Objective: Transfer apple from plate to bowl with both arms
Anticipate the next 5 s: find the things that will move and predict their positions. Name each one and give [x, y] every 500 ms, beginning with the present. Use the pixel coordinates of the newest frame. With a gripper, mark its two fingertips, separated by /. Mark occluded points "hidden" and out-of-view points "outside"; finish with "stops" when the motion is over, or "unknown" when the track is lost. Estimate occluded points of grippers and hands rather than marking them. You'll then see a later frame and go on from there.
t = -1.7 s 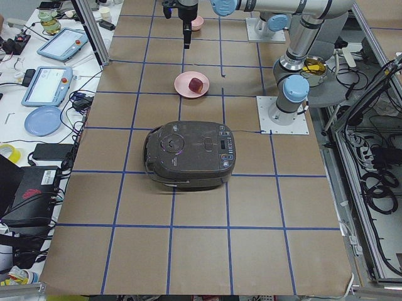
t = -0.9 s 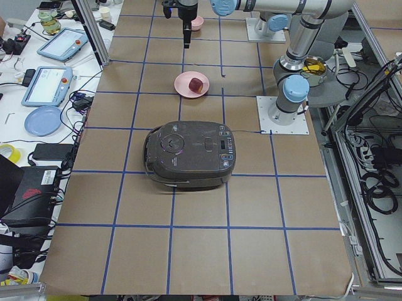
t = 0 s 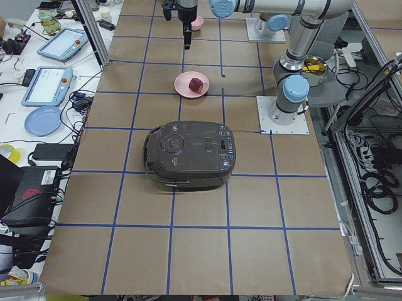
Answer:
small pink bowl: [195, 23] [195, 23] [195, 23] [195, 23] [195, 23] [195, 23] [195, 23] [195, 24] [194, 30] [193, 37] [193, 41]
left gripper: [187, 50]/[187, 46] [187, 49]/[187, 45] [188, 48]/[188, 45] [191, 54]/[192, 50] [195, 62]/[197, 58] [198, 71]/[201, 66] [199, 81]/[201, 75] [199, 90]/[202, 83] [198, 91]/[202, 84] [198, 91]/[201, 84] [195, 86]/[199, 79]
right gripper: outside outside outside outside outside outside outside [195, 20]/[195, 17] [195, 26]/[195, 24] [194, 32]/[194, 30] [193, 36]/[193, 33]

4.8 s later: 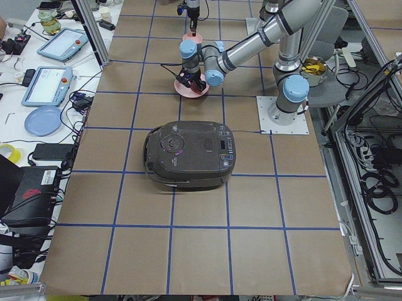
red apple: [196, 85] [193, 74] [189, 63] [187, 52] [189, 46] [192, 41] [194, 41] [195, 43] stops
left gripper: [197, 92]/[201, 85] [193, 80]/[196, 73] [189, 68]/[191, 61] [186, 57]/[187, 50] [189, 51]/[190, 45] [193, 46]/[193, 39] [195, 45]/[195, 39] [193, 50]/[193, 45] [189, 57]/[189, 51] [185, 63]/[186, 58] [186, 56]/[187, 52]

